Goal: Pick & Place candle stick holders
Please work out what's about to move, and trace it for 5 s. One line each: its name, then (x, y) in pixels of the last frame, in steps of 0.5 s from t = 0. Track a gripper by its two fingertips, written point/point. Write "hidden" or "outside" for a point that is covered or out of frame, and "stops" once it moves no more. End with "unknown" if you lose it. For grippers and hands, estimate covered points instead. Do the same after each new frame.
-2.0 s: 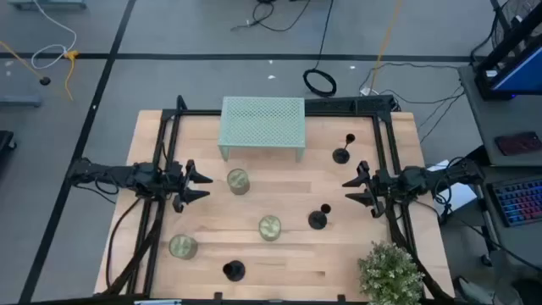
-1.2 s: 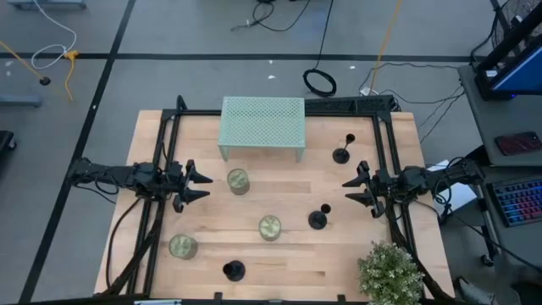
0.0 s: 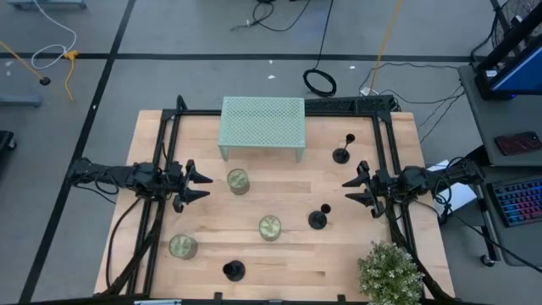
robot's left gripper: (213, 182)/(210, 193) (213, 182)/(210, 193) (213, 182)/(210, 193) (213, 182)/(210, 193) (213, 182)/(210, 193) (213, 182)/(210, 193) (213, 182)/(210, 193) (213, 179)/(210, 192) (211, 168)/(212, 181) (204, 152)/(209, 163) (199, 143)/(205, 154)
robot's right gripper: (344, 197)/(342, 188) (344, 197)/(342, 188) (344, 197)/(342, 188) (344, 197)/(342, 188) (344, 197)/(342, 188) (344, 197)/(342, 188) (345, 196)/(342, 187) (349, 193)/(345, 184) (349, 192)/(346, 183) (349, 192)/(346, 183) (346, 160)/(354, 150)

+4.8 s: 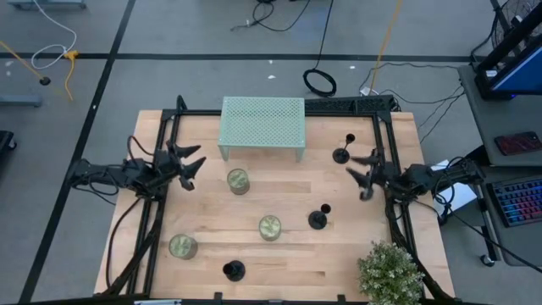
black candlestick holder: (344, 149) (344, 149) (344, 149) (345, 148) (346, 146) (330, 125) (298, 105) (293, 97) stops
robot's left gripper: (200, 146)/(205, 157) (200, 140)/(206, 151) (209, 144)/(212, 156) (212, 144)/(215, 155) (214, 146)/(217, 157) (215, 147)/(218, 158) (214, 146)/(216, 156) (216, 148)/(219, 158) (216, 149)/(219, 158) (218, 153)/(220, 164) (221, 171)/(219, 184)
robot's right gripper: (345, 167)/(348, 157) (349, 154)/(359, 145) (346, 150)/(358, 144) (343, 147)/(353, 141) (348, 142)/(348, 141) (334, 119)/(334, 118) (291, 97)/(292, 96) (291, 89)/(291, 88) (290, 90)/(294, 86) (291, 92)/(299, 82) (301, 91)/(311, 79)

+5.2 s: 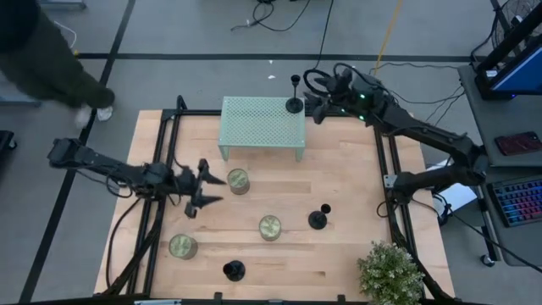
black candlestick holder: (234, 270) (234, 270) (234, 270) (234, 270) (235, 269) (249, 232) (258, 187) (260, 150) (262, 112) (263, 97) (263, 97)
robot's left gripper: (227, 186)/(224, 201) (236, 226)/(230, 240) (234, 251)/(225, 264) (240, 268)/(231, 281) (236, 273)/(235, 273) (250, 236)/(250, 237) (269, 157)/(269, 158) (265, 106)/(265, 107) (264, 92)/(264, 92) (265, 93)/(265, 94) (264, 92)/(266, 97)
robot's right gripper: (305, 93)/(314, 80) (304, 133)/(310, 117) (302, 156)/(304, 138) (302, 156)/(303, 137) (302, 156)/(303, 137) (298, 158)/(300, 140) (299, 159)/(300, 142) (298, 161)/(299, 143) (297, 163)/(299, 146) (298, 163)/(299, 146) (302, 175)/(302, 158)

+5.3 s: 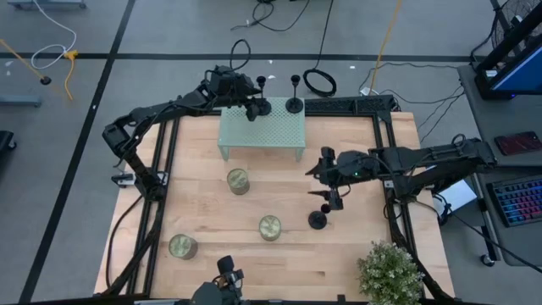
black candlestick holder: (319, 217) (319, 217) (319, 217) (319, 217) (319, 217) (319, 216) (319, 216) (319, 217) (319, 217) (319, 216) (313, 206)
robot's left gripper: (260, 91)/(264, 99) (250, 94)/(255, 104) (241, 97)/(245, 106) (242, 98)/(246, 108) (242, 99)/(245, 108) (248, 110)/(249, 120) (253, 122)/(254, 133) (257, 135)/(256, 146) (257, 137)/(256, 148) (257, 138)/(256, 149) (260, 154)/(258, 166)
robot's right gripper: (308, 192)/(306, 175) (316, 210)/(313, 193) (321, 216)/(319, 199) (324, 222)/(319, 206) (324, 223)/(319, 206) (323, 220)/(319, 203) (320, 222)/(317, 205) (316, 219)/(314, 203) (315, 218)/(313, 202) (315, 220)/(313, 208) (309, 200)/(309, 200)

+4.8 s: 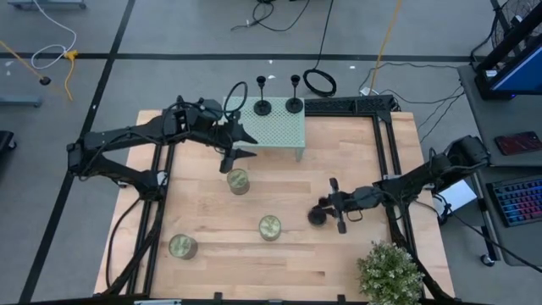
black candlestick holder: (318, 212) (305, 197) (296, 190) (297, 188) (297, 187) (297, 185) (292, 181) (266, 159) (229, 114) (231, 106) (232, 98)
robot's left gripper: (258, 143)/(256, 154) (270, 175)/(267, 186) (289, 193)/(286, 204) (296, 182)/(297, 192) (301, 180)/(301, 191) (303, 184)/(303, 185) (299, 184)/(299, 184) (268, 155)/(268, 156) (235, 113)/(235, 114) (239, 103)/(239, 103) (238, 97)/(239, 98)
robot's right gripper: (312, 208)/(312, 208) (300, 191)/(300, 191) (293, 184)/(293, 184) (293, 183)/(293, 183) (293, 182)/(293, 181) (293, 181)/(293, 179) (295, 185)/(296, 175) (301, 185)/(304, 171) stops

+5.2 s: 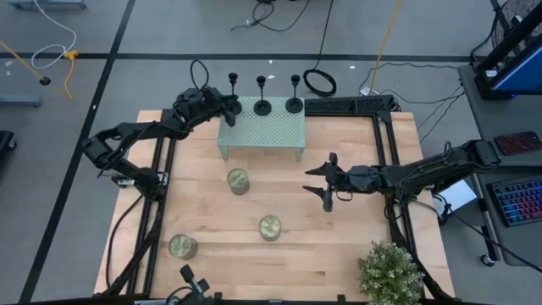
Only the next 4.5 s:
green glass candle: (238, 181) (238, 181) (238, 181) (238, 181) (238, 181) (238, 181) (237, 180) (243, 175) (241, 149) (233, 130)
robot's left gripper: (237, 97)/(238, 97) (236, 96)/(240, 100) (231, 100)/(237, 107) (233, 126)/(236, 134) (249, 176)/(248, 185) (245, 187)/(246, 196) (240, 180)/(242, 188) (246, 182)/(246, 183) (245, 144)/(245, 144) (238, 129)/(238, 129)
robot's right gripper: (303, 185)/(305, 172) (300, 194)/(302, 177) (289, 198)/(291, 183) (285, 190)/(288, 176) stops

